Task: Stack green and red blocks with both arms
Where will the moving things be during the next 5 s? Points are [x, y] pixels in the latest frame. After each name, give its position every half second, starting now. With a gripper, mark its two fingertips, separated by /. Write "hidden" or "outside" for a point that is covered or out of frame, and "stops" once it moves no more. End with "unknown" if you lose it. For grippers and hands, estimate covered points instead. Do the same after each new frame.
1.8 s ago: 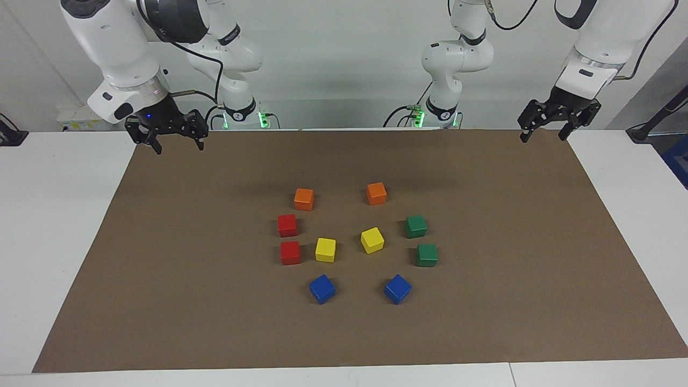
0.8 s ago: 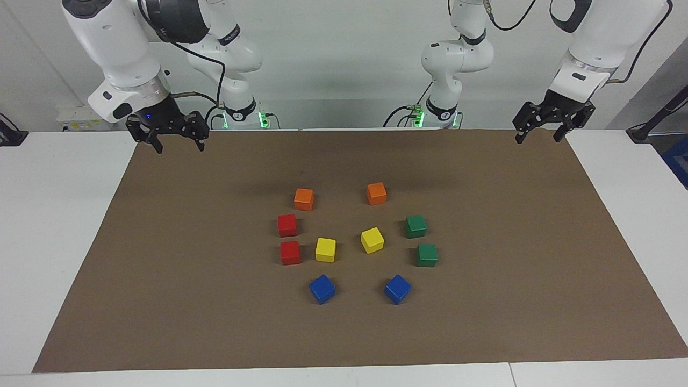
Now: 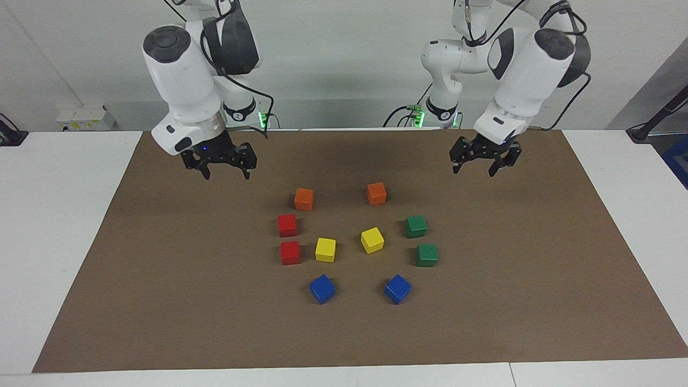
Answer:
red block: [287, 225] [287, 225] [287, 225] [287, 225] [287, 225] [287, 225] [287, 225] [286, 225] [249, 225] [194, 236] [180, 244]
green block: [415, 226] [415, 226] [415, 226] [416, 226] [416, 227] [429, 225] [478, 216] [531, 208] [530, 211] stops
robot's left gripper: [426, 197]/[458, 200] [407, 219]/[437, 221] [402, 222]/[431, 224] [402, 225]/[429, 226] [407, 228]/[422, 228] [423, 227]/[439, 225] [500, 212]/[516, 211] [522, 209]/[537, 208] [520, 211]/[535, 210] stops
robot's right gripper: [234, 195]/[270, 195] [253, 212]/[287, 210] [263, 216]/[295, 214] [263, 218]/[294, 214] [264, 218]/[294, 214] [272, 220]/[302, 216] [273, 223]/[303, 220] [276, 226]/[300, 223] [244, 223]/[263, 222] [168, 241]/[188, 239] [171, 247]/[191, 244]

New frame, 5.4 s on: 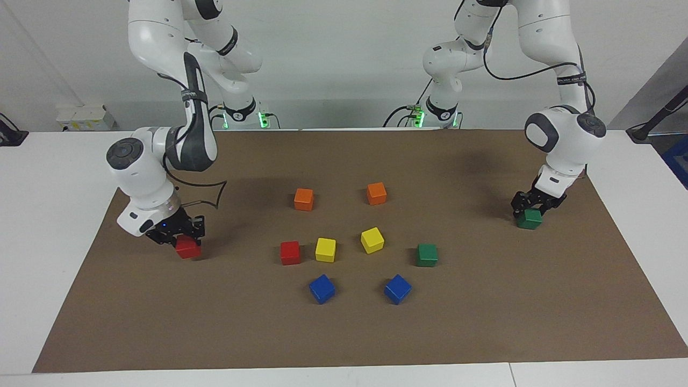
green block: [427, 255] [427, 255] [427, 255] [427, 255] [427, 255] [427, 255] [433, 254] [464, 244] [532, 217] [551, 214] [551, 213]
robot's left gripper: [518, 216]/[541, 215] [528, 215]/[556, 214] [480, 226]/[513, 228] [432, 244]/[464, 250] [422, 254]/[453, 260] [413, 254]/[443, 260] [417, 257]/[434, 260] [456, 243]/[475, 245] [525, 216]/[543, 219] [545, 213]/[563, 217] [537, 212]/[554, 216]
robot's right gripper: [179, 247]/[198, 243] [182, 246]/[200, 242] [184, 250]/[202, 246] [180, 249]/[205, 245] [164, 236]/[198, 230] [219, 222]/[256, 218] [249, 238]/[285, 236] [267, 252]/[301, 250] [271, 257]/[304, 255] stops

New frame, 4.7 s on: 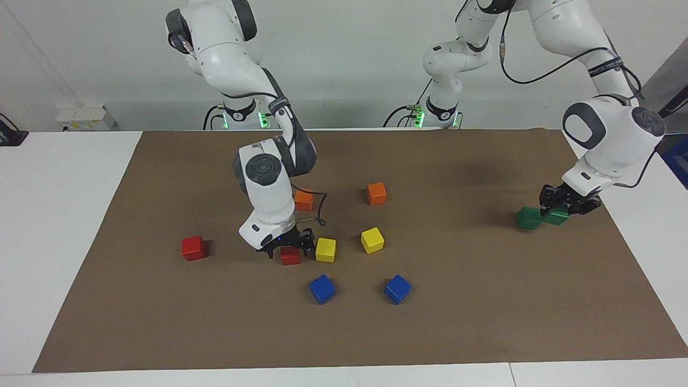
red block: [290, 253] [290, 253] [287, 251] [206, 237] [178, 232] [182, 233] [180, 235] [182, 236] stops
green block: [556, 214] [547, 213] [542, 212] stops
robot's left gripper: [540, 213]/[557, 217] [536, 212]/[553, 216] [532, 212]/[549, 215] [527, 212]/[552, 216] [526, 210]/[556, 215] [551, 202]/[585, 208] [547, 186]/[580, 185] [545, 156]/[578, 153] [540, 144]/[572, 141] [535, 134]/[569, 132] [535, 133]/[569, 130]
robot's right gripper: [273, 256]/[304, 254] [276, 257]/[305, 255] [278, 254]/[296, 254] [197, 239]/[218, 238] [170, 235]/[190, 234] [176, 236]/[196, 233] [171, 238]/[191, 235] [175, 241]/[195, 238] stops

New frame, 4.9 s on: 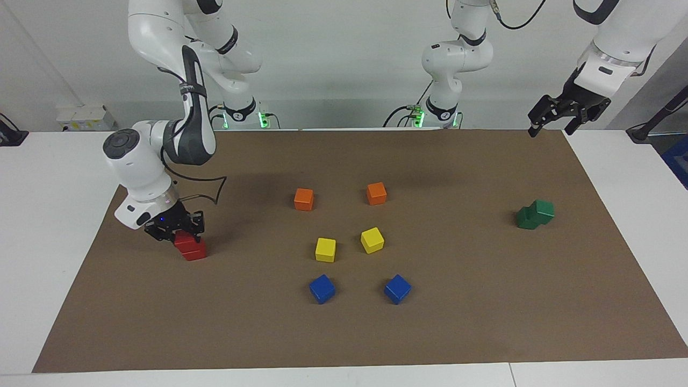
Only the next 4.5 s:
robot's right gripper: [178, 244]/[197, 241] [178, 244]/[197, 241] [179, 245]/[198, 241] [179, 245]/[198, 241] [179, 245]/[198, 241] [172, 245]/[202, 239] [169, 244]/[202, 238] [166, 208]/[202, 202] [159, 161]/[198, 155] [154, 162]/[193, 157]

